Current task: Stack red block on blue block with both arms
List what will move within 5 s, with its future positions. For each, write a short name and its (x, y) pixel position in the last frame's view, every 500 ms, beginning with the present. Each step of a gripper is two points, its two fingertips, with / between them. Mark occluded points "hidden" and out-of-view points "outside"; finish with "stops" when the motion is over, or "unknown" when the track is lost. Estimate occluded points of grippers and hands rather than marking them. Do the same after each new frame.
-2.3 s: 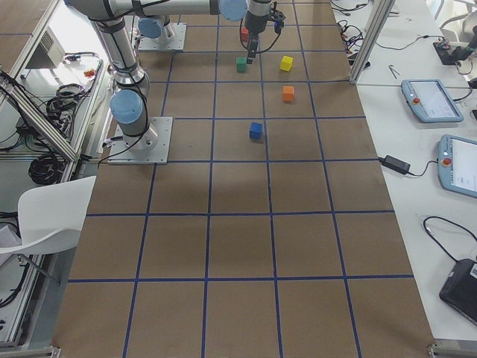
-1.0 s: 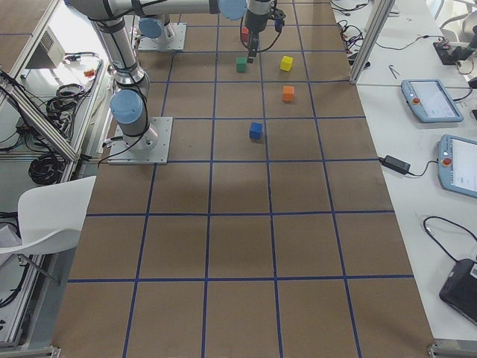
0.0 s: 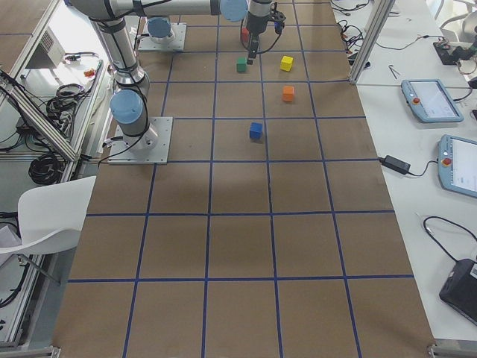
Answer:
red block: (246, 34) (246, 34) (246, 34) (246, 34) hidden hidden hidden hidden hidden (249, 75) (248, 77)
robot's left gripper: outside/(253, 1) (248, 6)/(248, 16) (245, 19)/(243, 28) (245, 26)/(243, 34) (246, 28)/(244, 33) (253, 20)/(252, 25) (257, 22)/(257, 27) (253, 40)/(254, 45) (250, 58)/(250, 63) (249, 69)/(249, 74) (247, 71)/(247, 77)
robot's right gripper: (249, 49)/(250, 64) (249, 50)/(249, 65) (249, 51)/(248, 66) (247, 54)/(247, 68) (248, 54)/(248, 68) (248, 54)/(249, 68) (250, 54)/(250, 69) (252, 58)/(251, 73) stops

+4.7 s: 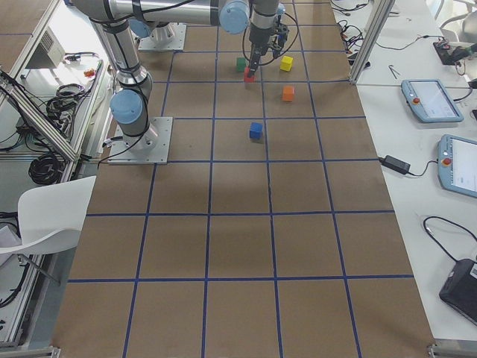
robot's left gripper: (248, 70)/(248, 76) (247, 71)/(247, 78) (249, 62)/(249, 71) (256, 31)/(258, 42) (264, 2)/(266, 10) outside outside/(262, 2) outside/(257, 2) stops
robot's right gripper: (253, 59)/(252, 74) (253, 59)/(252, 74) (253, 59)/(252, 73) (253, 57)/(252, 72) (253, 56)/(253, 71) (254, 56)/(256, 70) (253, 56)/(255, 70) (251, 59)/(252, 73) (247, 61)/(251, 75) (244, 67)/(249, 80) (244, 71)/(248, 84)

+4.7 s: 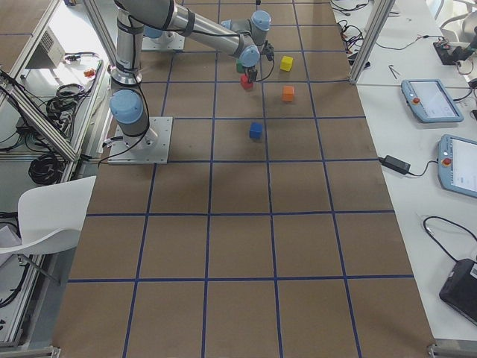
red block: (247, 81) (247, 81) (247, 81) (247, 81) (248, 80) (255, 75) (265, 82) (265, 94) (264, 106) (263, 114) (262, 116)
robot's right gripper: (244, 69)/(248, 83) (244, 72)/(248, 85) (243, 72)/(246, 82) (243, 72)/(246, 83) (245, 74)/(248, 82) (253, 69)/(255, 77) (264, 73)/(265, 82) (270, 90)/(269, 99) (267, 104)/(265, 113) (263, 108)/(261, 118) (262, 111)/(260, 120)

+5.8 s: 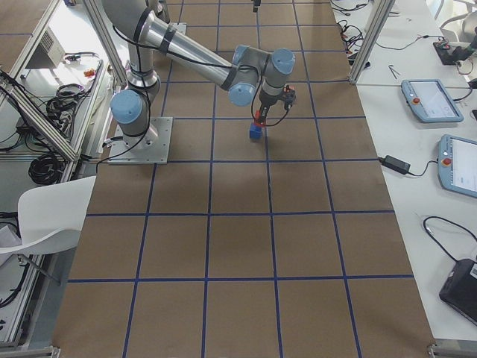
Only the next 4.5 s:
robot's left gripper: (252, 1)/(254, 11) (252, 1)/(254, 11) (252, 1)/(254, 11) (252, 1)/(254, 11) (252, 1)/(254, 11) outside/(252, 7) outside/(246, 0) outside outside outside
robot's right gripper: (262, 112)/(260, 122) (260, 114)/(258, 123) (260, 115)/(258, 124) (261, 116)/(259, 125) (264, 112)/(260, 127) (272, 94)/(270, 110) (268, 64)/(268, 79) (256, 49)/(258, 63) (248, 41)/(250, 55) (247, 36)/(249, 51)

